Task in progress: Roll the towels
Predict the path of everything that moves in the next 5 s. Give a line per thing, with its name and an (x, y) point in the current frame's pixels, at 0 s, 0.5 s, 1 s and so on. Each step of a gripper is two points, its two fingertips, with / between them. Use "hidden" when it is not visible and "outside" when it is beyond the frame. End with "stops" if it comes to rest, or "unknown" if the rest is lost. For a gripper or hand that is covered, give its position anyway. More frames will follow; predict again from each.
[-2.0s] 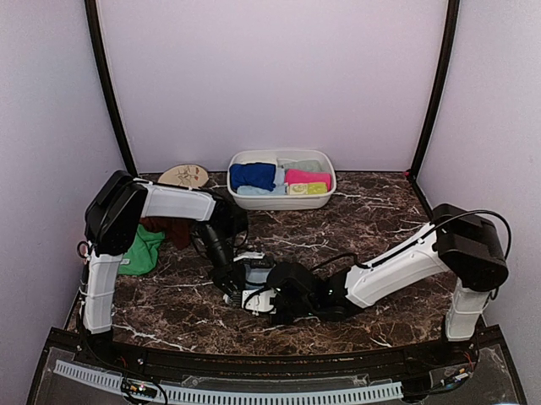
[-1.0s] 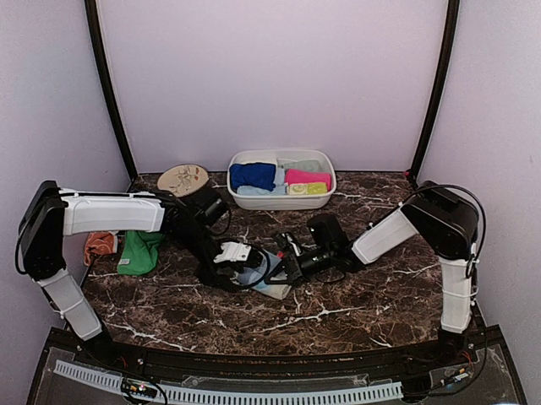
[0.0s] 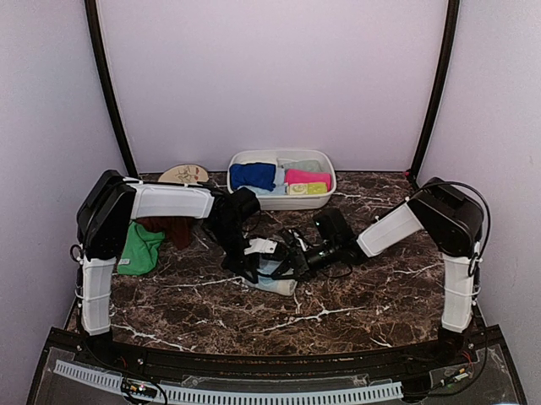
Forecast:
light blue patterned towel: (270, 279) (260, 293) (259, 292) (258, 291) (256, 284) (263, 275) (268, 278) (271, 282) (263, 290) stops
robot's left gripper: (257, 279)/(255, 283) (247, 299)/(246, 300) (246, 298)/(246, 300) (246, 297)/(247, 300) (222, 270)/(224, 290) (223, 237)/(226, 264) (261, 260)/(252, 286) (259, 274)/(258, 277) (245, 289)/(244, 291) (247, 294)/(246, 295) (247, 295)/(247, 296)
robot's right gripper: (274, 278)/(276, 279) (288, 278)/(296, 269) (268, 324)/(270, 301) (263, 314)/(264, 294) (261, 292)/(263, 287) (266, 282)/(267, 281) (275, 278)/(275, 278) (276, 273)/(277, 276) (306, 241)/(327, 233) (302, 293)/(318, 259) (274, 319)/(270, 287)

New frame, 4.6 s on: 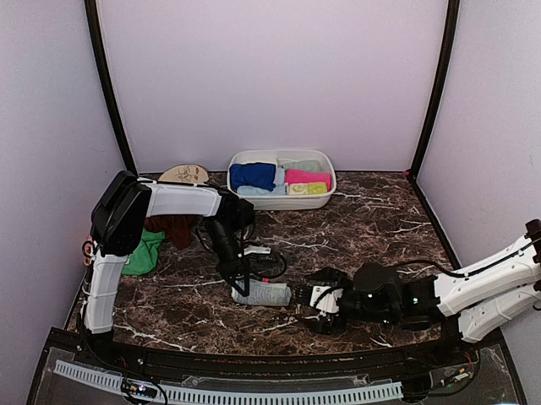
light blue patterned towel: (261, 293) (260, 292) (259, 291) (254, 287) (265, 261) (291, 179) (301, 150) (299, 178) stops
robot's left gripper: (247, 294)/(246, 296) (247, 295)/(247, 296) (245, 291)/(244, 296) (206, 233)/(212, 254) (170, 205)/(184, 226) (164, 203)/(179, 223) (162, 203)/(177, 222) (163, 204)/(178, 222) (153, 199)/(170, 215) (146, 193)/(165, 208) (145, 192)/(164, 208)
robot's right gripper: (297, 317)/(306, 278) (267, 318)/(261, 289) (261, 302)/(260, 280) (260, 301)/(260, 284) (259, 287)/(260, 282) (288, 184)/(291, 181) (304, 144)/(307, 140) (302, 185)/(304, 181) (301, 189)/(308, 175) (304, 174)/(315, 155) (299, 167)/(310, 157)

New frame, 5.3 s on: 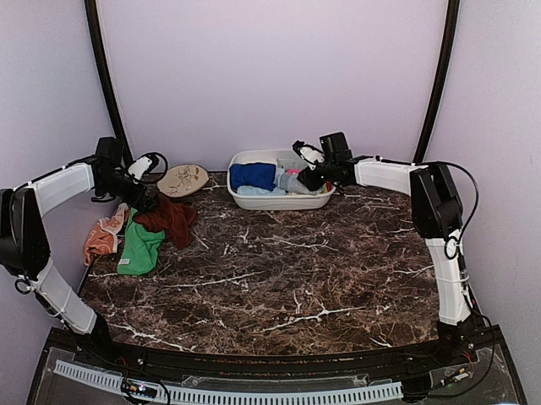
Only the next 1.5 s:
robot's left gripper: (138, 189)/(159, 203) (133, 192)/(156, 203) (138, 217)/(163, 224) (130, 219)/(156, 224)
robot's right gripper: (300, 179)/(311, 170) (318, 155)/(346, 144) (408, 195)/(439, 204) (423, 211)/(453, 221)

